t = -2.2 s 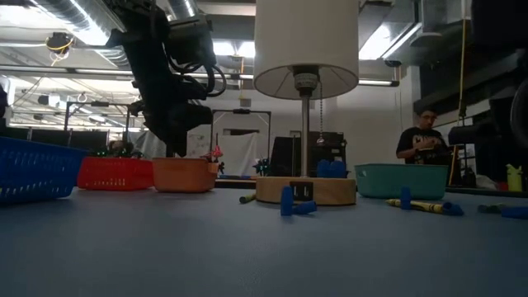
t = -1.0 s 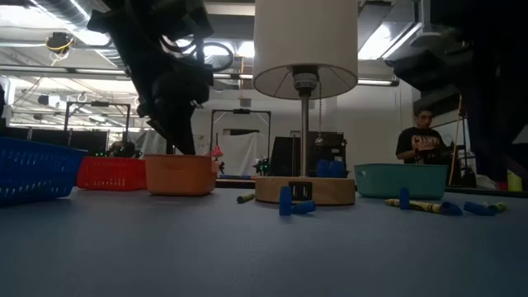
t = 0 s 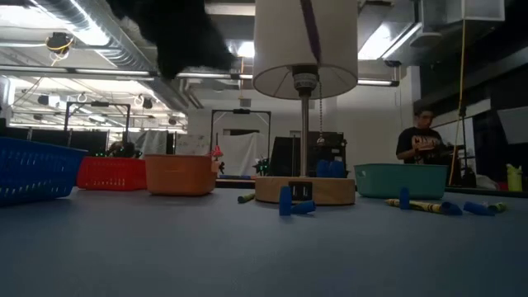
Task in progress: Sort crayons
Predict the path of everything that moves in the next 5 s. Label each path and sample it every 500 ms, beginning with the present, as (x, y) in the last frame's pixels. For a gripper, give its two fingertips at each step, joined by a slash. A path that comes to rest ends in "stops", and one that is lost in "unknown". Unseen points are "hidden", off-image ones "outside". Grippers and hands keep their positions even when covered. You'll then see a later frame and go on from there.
purple crayon: (310, 25) hidden hidden hidden hidden hidden (191, 97) (188, 123) (186, 129) hidden hidden
robot's left gripper: (230, 76)/(232, 67) outside outside outside outside outside (193, 105)/(193, 105) (187, 130)/(187, 130) (185, 136)/(187, 137) stops
robot's right gripper: outside outside outside outside outside outside (366, 90)/(345, 97) (376, 91)/(353, 101) (388, 106)/(366, 115) (455, 162)/(431, 159) (503, 174)/(474, 165)

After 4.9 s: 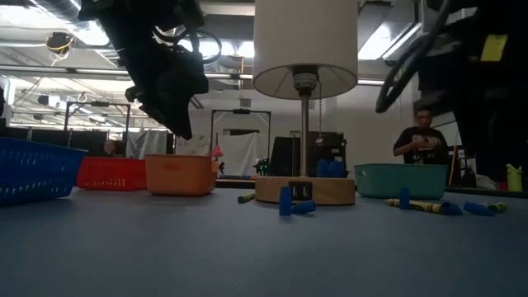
green crayon: (494, 208) (494, 208) (494, 208) (493, 207) (493, 207) (505, 208) (523, 210) (521, 210) (513, 205) (464, 161) (316, 45)
robot's left gripper: (182, 136)/(190, 138) (182, 136)/(190, 138) (182, 136)/(190, 137) (182, 136)/(190, 137) (182, 136)/(190, 137) (182, 136)/(190, 137) (182, 136)/(190, 137) (182, 136)/(190, 137) (192, 133)/(199, 133) (203, 119)/(210, 117) (194, 100)/(196, 94)
robot's right gripper: (496, 167)/(469, 158) outside/(508, 198) outside/(506, 204) (526, 208)/(493, 199) (525, 212)/(488, 204) outside/(501, 212) outside/(507, 217) outside/(526, 222) (517, 213)/(512, 213) (457, 168)/(453, 168) (306, 35)/(303, 38)

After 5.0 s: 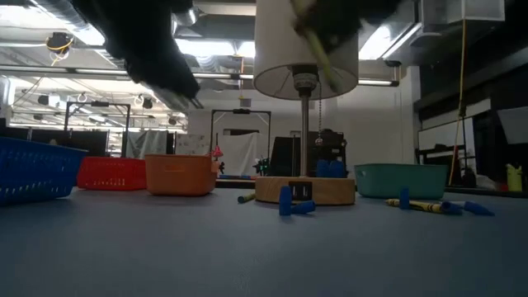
green crayon: (316, 45) hidden hidden hidden hidden hidden hidden hidden (149, 108) (139, 113) (120, 139)
robot's left gripper: (194, 100)/(196, 94) (233, 16)/outside outside outside outside outside outside (244, 11)/(244, 9) (163, 114)/(164, 114) (128, 126)/(129, 126) (118, 140)/(120, 141)
robot's right gripper: (306, 35)/(303, 38) outside outside outside outside outside outside (381, 107)/(361, 119) (498, 172)/(454, 177) stops

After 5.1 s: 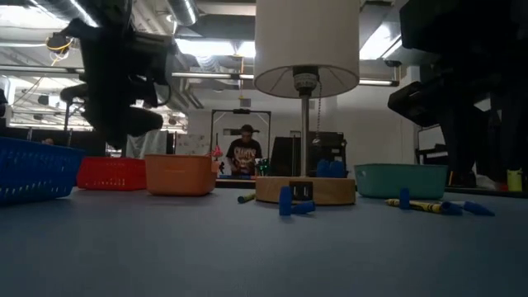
robot's left gripper: (114, 145)/(118, 147) (118, 150)/(129, 154) (165, 144)/(175, 141) (201, 125)/(211, 116) (225, 165)/(237, 157) (237, 185)/(249, 178) (237, 185)/(249, 179) (238, 189)/(250, 183) (241, 185)/(253, 179) (240, 202)/(252, 197) (239, 203)/(249, 200)
robot's right gripper: (499, 173)/(456, 178) (499, 173)/(456, 177) (499, 173)/(456, 177) (498, 172)/(455, 177) (497, 172)/(454, 176) (492, 167)/(449, 172) (481, 168)/(441, 172) (480, 168)/(441, 172) (480, 167)/(440, 172) stops

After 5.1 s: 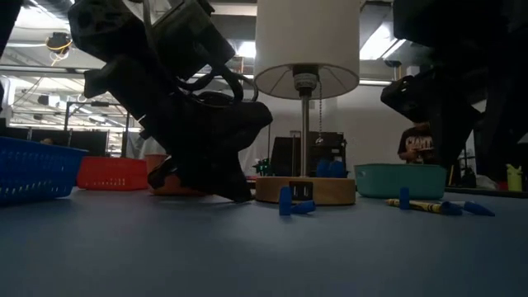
green crayon: (248, 198) (258, 198) (251, 198) (243, 188) (230, 143) hidden hidden hidden hidden hidden hidden
table lamp with wooden base: (306, 99) (328, 99) stops
robot's left gripper: (240, 203)/(247, 201) (240, 204)/(240, 204) (233, 200)/(234, 200) (230, 194)/(231, 194) (200, 132)/(201, 131) (141, 105)/(142, 105) (120, 124)/(121, 124) (120, 129)/(124, 130) (120, 129)/(130, 131) stops
robot's right gripper: (476, 165)/(437, 169) (477, 165)/(437, 169) (479, 166)/(440, 170) (504, 136)/(461, 145) (526, 119)/(483, 129) (526, 120)/(484, 130) outside/(485, 131) (482, 148)/(455, 145) (480, 191)/(458, 181) (462, 214)/(444, 206) (461, 216)/(443, 209)

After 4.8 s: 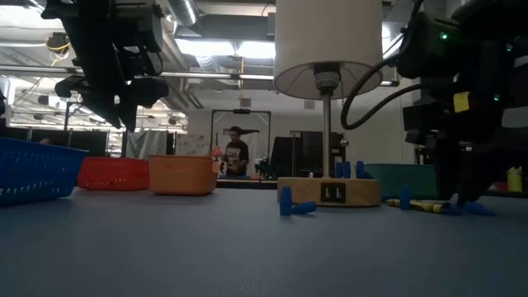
gray crayon: (446, 203) (446, 203) (444, 202) (429, 168) (416, 149) (408, 142) hidden hidden hidden hidden hidden
robot's right gripper: (460, 215)/(443, 208) (457, 215)/(447, 211) (453, 209)/(451, 208) (435, 169)/(434, 168) (424, 150)/(423, 149) (416, 142)/(414, 139) (422, 150)/(416, 142) (457, 177)/(449, 172) (452, 180)/(451, 180) (470, 186)/(471, 185) (510, 203)/(511, 202)

